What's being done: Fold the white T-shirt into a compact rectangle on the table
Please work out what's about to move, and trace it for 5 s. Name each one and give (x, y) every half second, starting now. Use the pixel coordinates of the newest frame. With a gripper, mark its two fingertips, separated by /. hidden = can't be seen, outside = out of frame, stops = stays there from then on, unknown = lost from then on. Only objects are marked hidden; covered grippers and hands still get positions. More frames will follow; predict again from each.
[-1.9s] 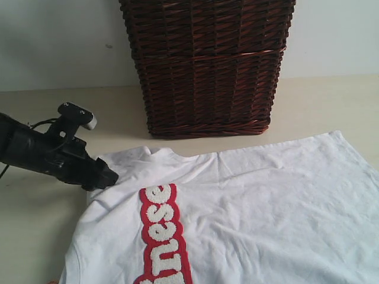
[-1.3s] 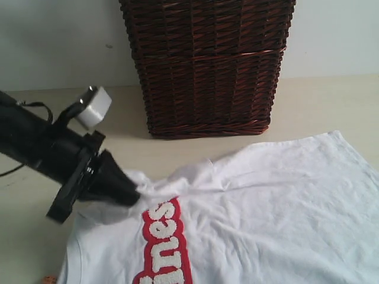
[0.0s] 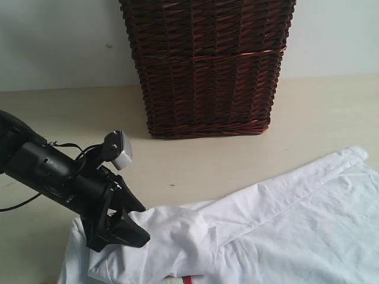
white T-shirt: (240, 243) (246, 251) (247, 253) (248, 254) (249, 256) (243, 252) (217, 233) (201, 222) stops
robot's left gripper: (144, 212)/(147, 241) (146, 249)/(145, 253) (144, 218)/(145, 239) (162, 235)/(151, 272) (168, 245)/(160, 278) (162, 253)/(162, 256) (129, 168)/(129, 170) (116, 151)/(119, 161) (85, 127)/(104, 148) (20, 168)/(41, 178) (61, 166)/(61, 166)

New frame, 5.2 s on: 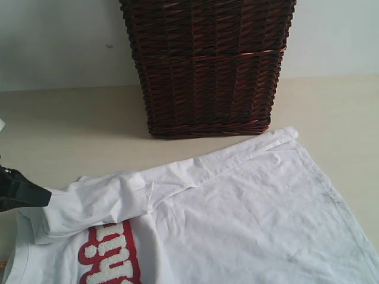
white T-shirt: (200, 224) (200, 224) (200, 224) (197, 222) (190, 217) (185, 214) stops
robot's left gripper: (45, 198)/(50, 198) (30, 185)/(58, 183) (49, 191)/(75, 189) (62, 180)/(63, 180) (57, 117)/(58, 117) (62, 115)/(64, 115) (50, 104)/(80, 100) (103, 110)/(119, 109) (107, 135)/(121, 138) (107, 125)/(107, 125) (113, 115)/(113, 115)

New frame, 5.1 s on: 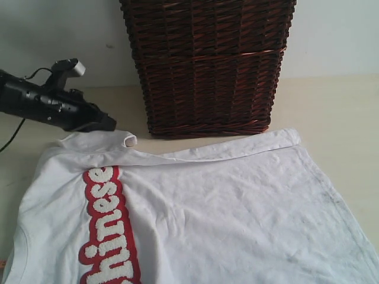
white T-shirt: (185, 214) (185, 214) (185, 214) (189, 216) (192, 218) (192, 218) (192, 218) (192, 218) (192, 218) (192, 218) (194, 214)
robot's left gripper: (116, 125)/(116, 125) (164, 183)/(164, 183) (224, 222)/(224, 222) (252, 264)/(253, 265) outside (306, 241)/(306, 242) (324, 183)/(325, 184) (197, 126)/(200, 141) (192, 161)/(188, 184) (190, 167)/(190, 168) (191, 136)/(192, 137)

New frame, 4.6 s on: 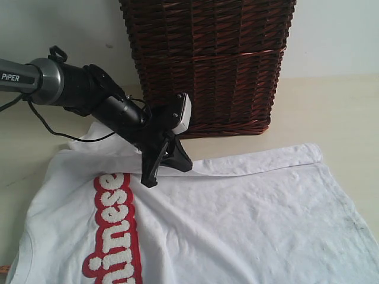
white T-shirt: (192, 218) (195, 213) (196, 212) (196, 211) (196, 211) (197, 214) (197, 216) (197, 216) (197, 217) (195, 214) (192, 213)
dark brown wicker basket: (208, 65) (206, 64) (202, 64) stops
robot's left gripper: (191, 167)/(191, 168) (191, 136)/(191, 137) (187, 132)/(187, 132) (187, 128)/(198, 148) (208, 154)/(213, 173) (190, 226)/(190, 226) (194, 229)/(194, 229) (88, 151)/(88, 151) (97, 145)/(97, 145) (78, 134)/(78, 134) (88, 111)/(88, 111)

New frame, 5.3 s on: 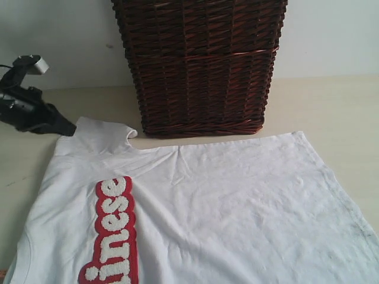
white T-shirt: (192, 213) (192, 213) (187, 212) (186, 212) (186, 212) (186, 212) (186, 212) (186, 212) (181, 212) (174, 212) (174, 212)
robot's left gripper: (75, 129)/(76, 129) (42, 190)/(58, 193) (45, 162)/(45, 162) (85, 176)/(85, 177) (82, 160)/(101, 174) (10, 179)/(36, 182) (38, 207)/(59, 204) (57, 214)/(59, 214) (35, 209)/(36, 209) outside/(1, 216) outside/(12, 209)

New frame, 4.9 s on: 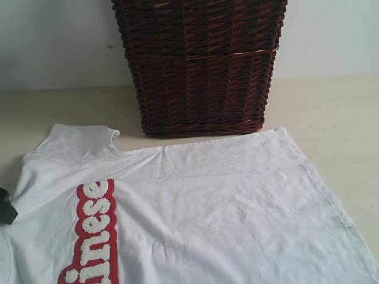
robot's left gripper: outside/(14, 217) (4, 115)/(9, 116) (63, 145)/(63, 145) (71, 127)/(71, 127) (58, 80)/(59, 80) (101, 105)/(108, 106) (124, 122)/(127, 123) (124, 126)/(130, 127) (115, 121)/(132, 126) (106, 115)/(123, 121) (104, 142)/(104, 142)

